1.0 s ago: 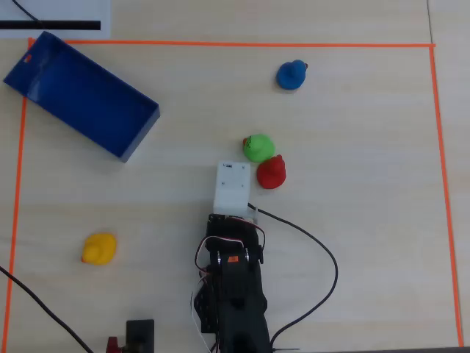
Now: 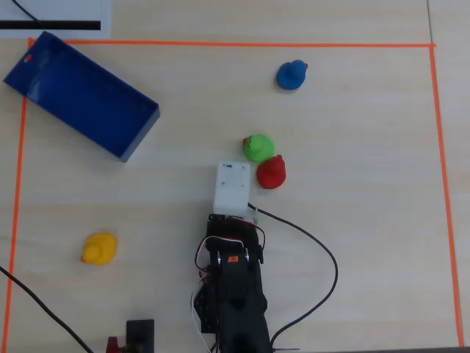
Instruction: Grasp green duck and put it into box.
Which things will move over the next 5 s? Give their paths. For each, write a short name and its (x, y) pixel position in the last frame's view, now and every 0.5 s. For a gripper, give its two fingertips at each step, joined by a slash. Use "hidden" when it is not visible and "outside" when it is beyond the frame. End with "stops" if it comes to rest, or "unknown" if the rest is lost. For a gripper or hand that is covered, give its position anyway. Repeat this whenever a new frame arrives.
gripper: (227, 217)/(227, 217) (227, 217)/(227, 217) (227, 217)/(227, 217) (227, 217)/(227, 217) (270, 181)/(256, 175) (307, 127)/(275, 112) (302, 120)/(269, 111) (299, 113)/(267, 105) (283, 112)/(253, 104) (274, 133)/(246, 125) (283, 147)/(255, 140)

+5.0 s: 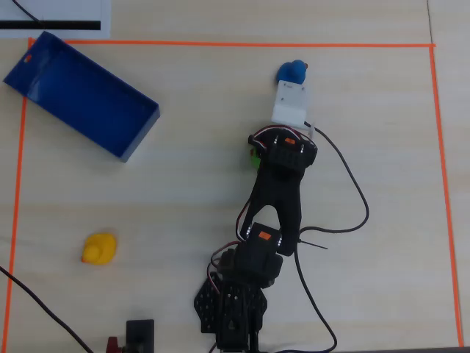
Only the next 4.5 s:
green rubber duck: (264, 154) (267, 158) (267, 158) hidden (228, 137) (162, 124) (96, 110) (103, 96) (95, 115) (96, 104)
gripper: (283, 147)/(255, 140) (284, 155)/(256, 147) (283, 157)/(260, 151) (278, 159)/(273, 157) (196, 145)/(191, 143) (100, 170)/(93, 169) (73, 112)/(66, 112) (100, 100)/(70, 94) (162, 96)/(162, 96) (221, 159)/(221, 159)

